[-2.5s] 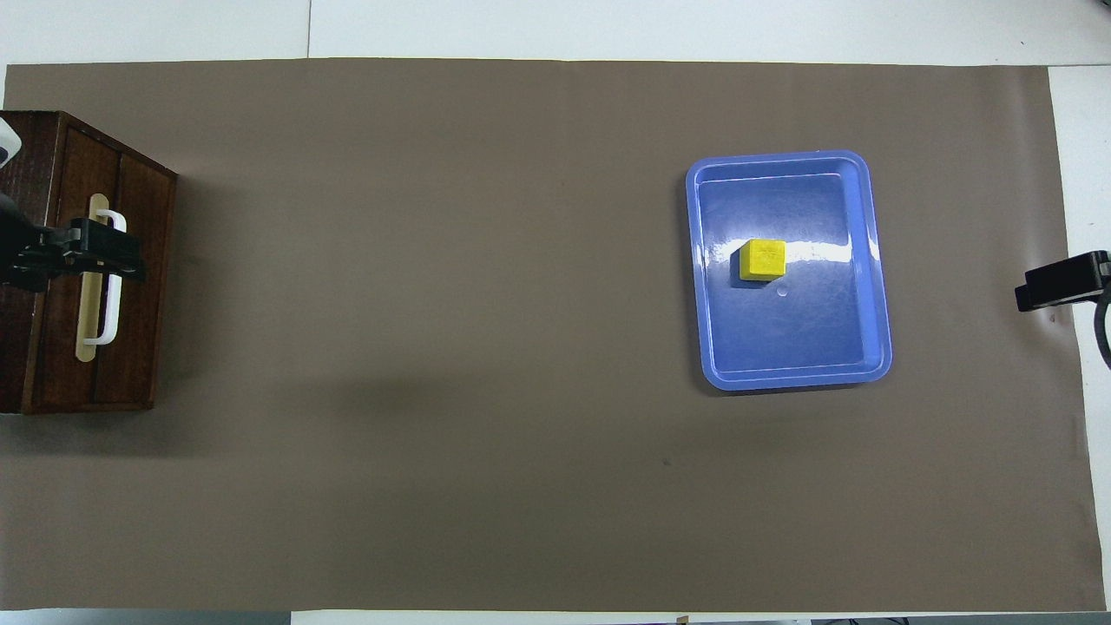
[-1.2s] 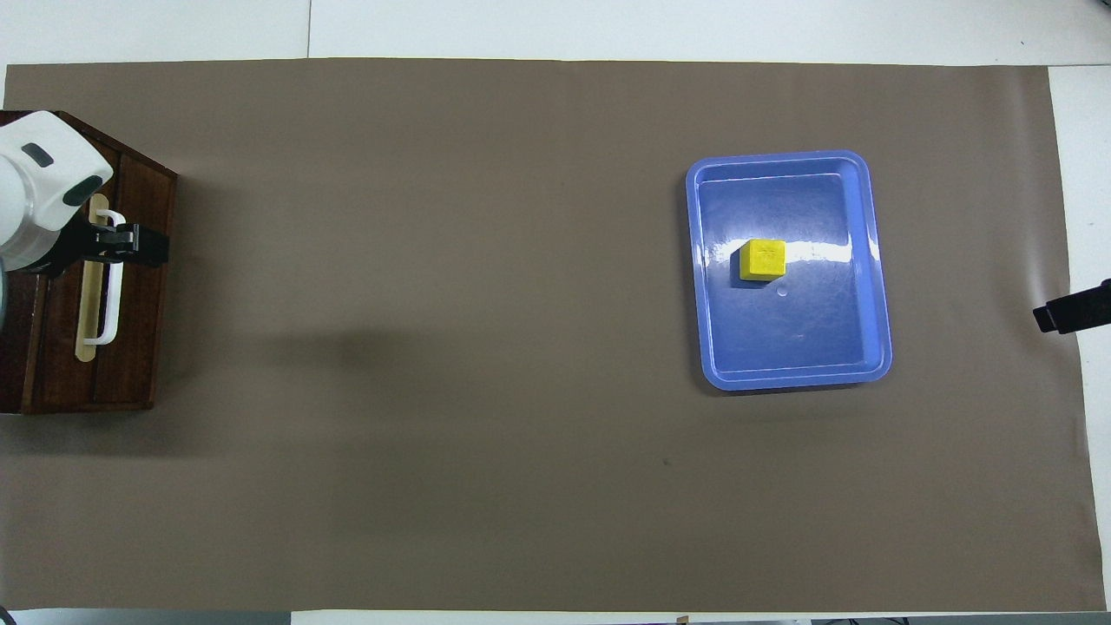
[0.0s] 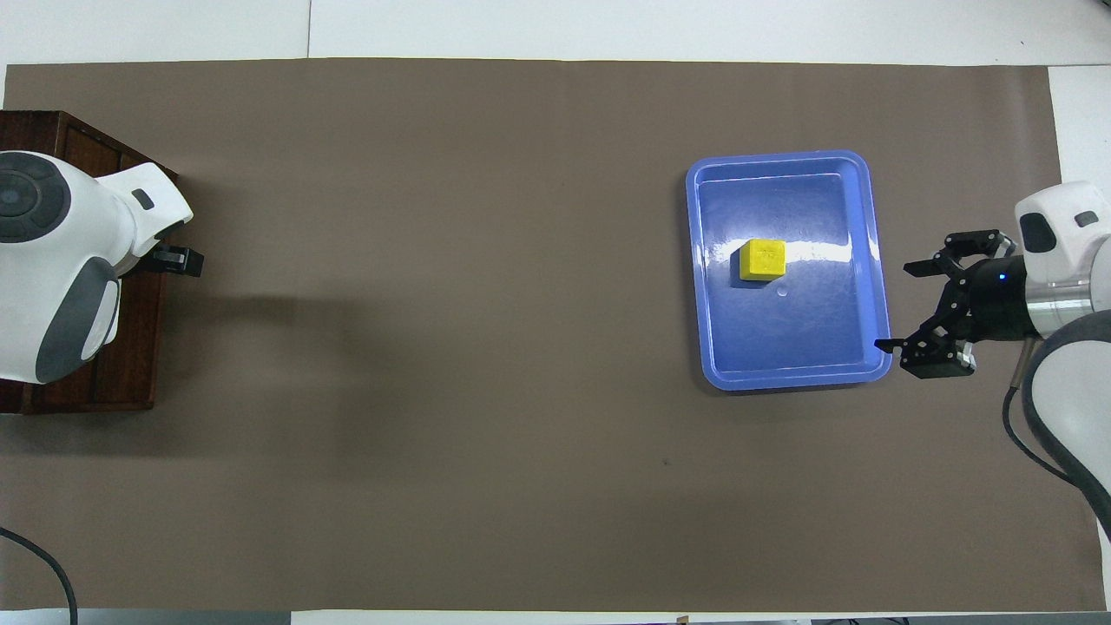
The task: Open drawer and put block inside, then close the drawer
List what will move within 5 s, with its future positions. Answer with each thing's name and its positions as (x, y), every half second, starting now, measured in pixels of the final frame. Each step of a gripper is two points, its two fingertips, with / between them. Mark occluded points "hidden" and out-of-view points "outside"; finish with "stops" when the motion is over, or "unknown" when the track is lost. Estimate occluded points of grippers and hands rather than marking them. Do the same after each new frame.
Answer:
yellow block: (762, 260) (762, 260) (762, 260) (759, 259) (754, 259) (753, 259) (753, 259) (753, 259) (752, 259) (745, 244) (650, 255)
wooden drawer with white handle: (63, 271) (88, 271) (136, 272) (130, 273) (140, 273) stops
robot's left gripper: (181, 262)/(102, 247) (255, 249)/(181, 250) (327, 250)/(255, 254) (313, 241)/(239, 252) (299, 228)/(223, 248) (299, 227)/(231, 273) (297, 240)/(243, 302) (282, 248)/(233, 313) (280, 244)/(237, 313) (277, 240)/(245, 313) (274, 225)/(266, 303)
robot's right gripper: (858, 259)/(846, 329) (813, 231)/(810, 298) (785, 214)/(786, 277) (774, 210)/(775, 271) (766, 215)/(769, 276) (763, 228)/(768, 289) (765, 232)/(768, 291) (762, 236)/(763, 292) (758, 246)/(759, 281) (752, 221)/(752, 258) (661, 233)/(663, 276)

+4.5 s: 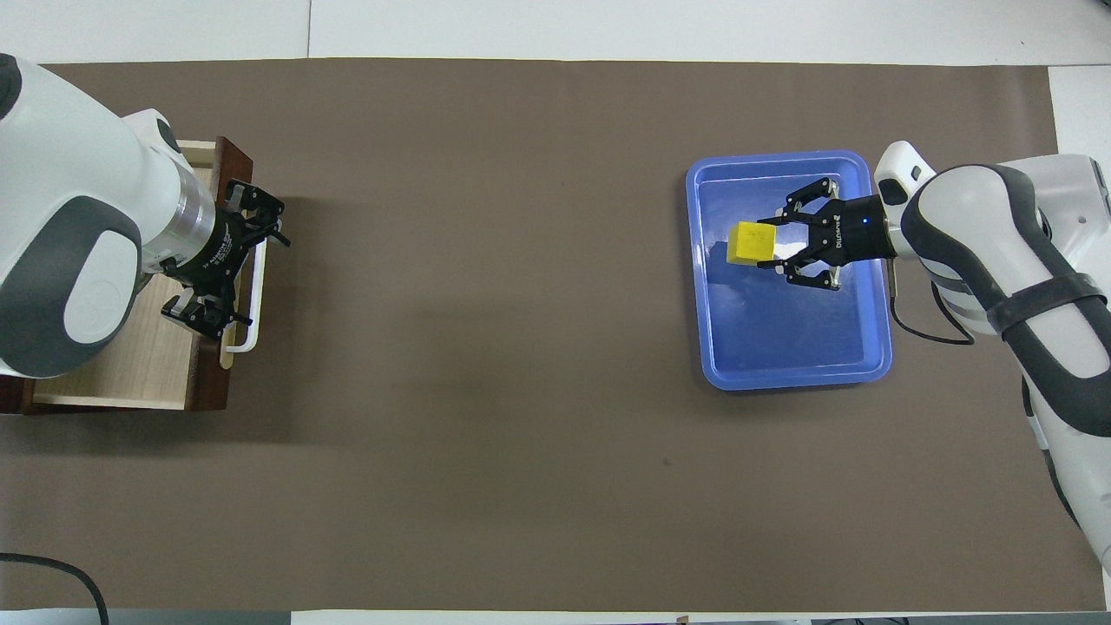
yellow block: (752, 243) (657, 254) (529, 281) (491, 294) (477, 299) (478, 299) (478, 300) (397, 280) (232, 257) (119, 262) (147, 280)
robot's left gripper: (277, 241)/(244, 314) (275, 228)/(264, 305) (350, 239)/(351, 317) (430, 258)/(432, 334) (450, 260)/(451, 337) (464, 275)/(463, 323) (464, 276)/(463, 322) (439, 271)/(439, 315) (172, 220)/(173, 268) (115, 247)/(114, 292) (144, 262)/(145, 303)
robot's right gripper: (755, 222)/(755, 260) (669, 231)/(671, 274) (536, 260)/(536, 306) (487, 278)/(486, 324) (489, 276)/(488, 322) (489, 278)/(488, 324) (489, 277)/(488, 324) (496, 259)/(490, 337) (502, 255)/(494, 334) (597, 219)/(586, 294) (747, 194)/(731, 268)

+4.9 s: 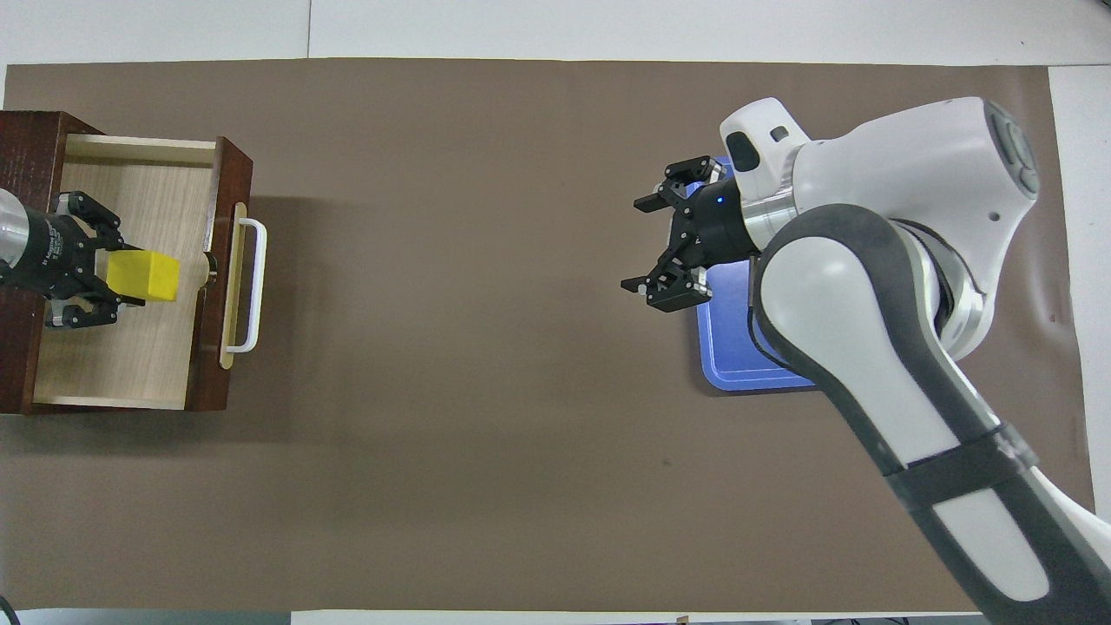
wooden drawer with white handle: (141, 273) (141, 273) (138, 273) (136, 273) (115, 272) (91, 271) (67, 271) stops
robot's left gripper: (141, 260)/(141, 302) (140, 248)/(138, 316) (257, 239)/(252, 310) (230, 255)/(224, 324) (170, 249)/(167, 319) (84, 250)/(79, 321) (72, 233)/(61, 307) (142, 258)/(72, 316) (183, 304)/(94, 327) (180, 322)/(88, 340) (140, 327)/(48, 334)
robot's right gripper: (713, 197)/(699, 271) (844, 198)/(814, 270) (975, 238)/(912, 291) (1093, 287)/(1001, 305) outside/(1021, 289) (1108, 281)/(1007, 285) stops

